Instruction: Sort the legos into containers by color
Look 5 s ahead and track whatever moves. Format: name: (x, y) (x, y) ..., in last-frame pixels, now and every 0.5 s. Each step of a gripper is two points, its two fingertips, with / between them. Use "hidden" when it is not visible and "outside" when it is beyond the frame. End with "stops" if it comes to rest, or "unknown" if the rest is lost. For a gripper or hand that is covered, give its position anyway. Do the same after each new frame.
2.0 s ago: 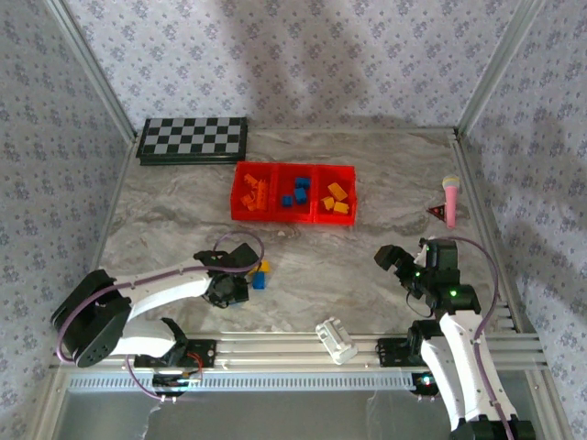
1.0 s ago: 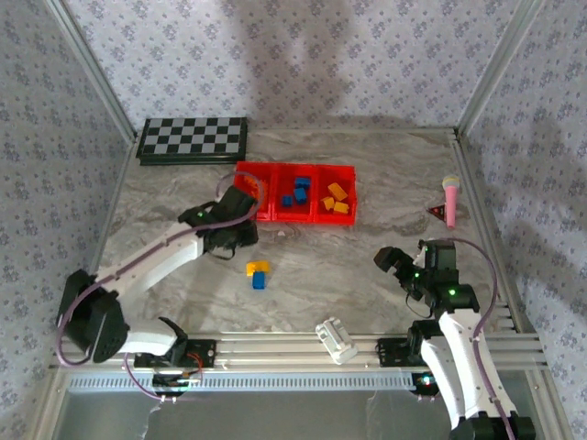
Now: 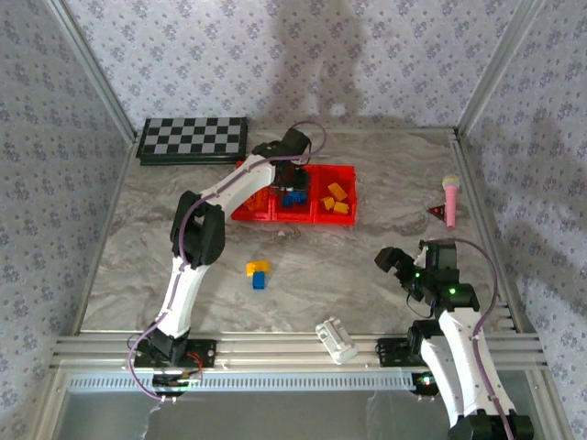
robot's left gripper: (288, 186)/(301, 187) (280, 183)/(300, 186) (247, 218)/(276, 220) (240, 262)/(272, 265) (244, 274)/(269, 273) (251, 277)/(265, 276) (258, 270)/(267, 269) (285, 207)/(294, 207) (288, 199)/(297, 199) (282, 200)/(300, 201) (285, 184)/(305, 185)

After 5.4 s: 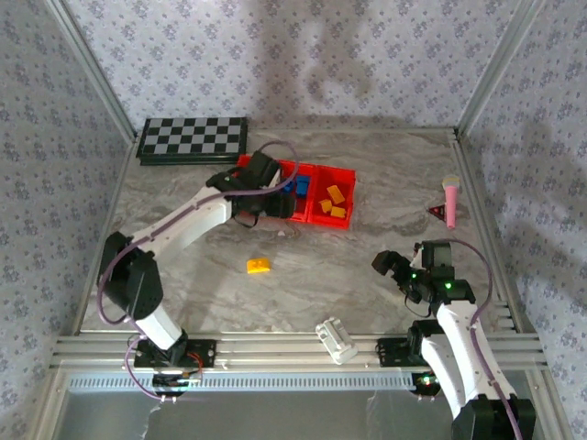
yellow lego brick: (258, 266) (258, 266) hidden (258, 266) (259, 266) (260, 265) (261, 263) (290, 235) (326, 194) (338, 188) hidden
robot's left gripper: (263, 206)/(287, 208) (265, 236)/(288, 260) (261, 254)/(267, 287) (245, 258)/(249, 287) (247, 252)/(250, 279) (252, 255)/(255, 275) (257, 258)/(258, 267) (280, 241)/(283, 250) (322, 185)/(328, 192) (329, 187)/(336, 193) (321, 182)/(330, 189)

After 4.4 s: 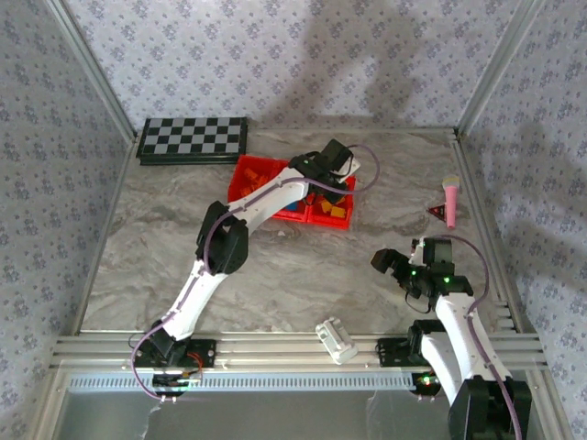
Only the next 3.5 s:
yellow lego brick: (338, 188) hidden hidden hidden (324, 185) stops
robot's left gripper: (331, 186)/(337, 192) (321, 182)/(329, 189) (320, 182)/(333, 192) (270, 169)/(299, 182) (176, 193)/(207, 189) (157, 209)/(189, 204) (165, 215)/(196, 212) (168, 210)/(199, 208)
robot's right gripper: (375, 261)/(397, 278) (375, 261)/(397, 278) (375, 260)/(398, 277) (379, 249)/(401, 266) (390, 220)/(416, 235) (385, 220)/(417, 221) (389, 214)/(420, 214) (391, 209)/(422, 209)

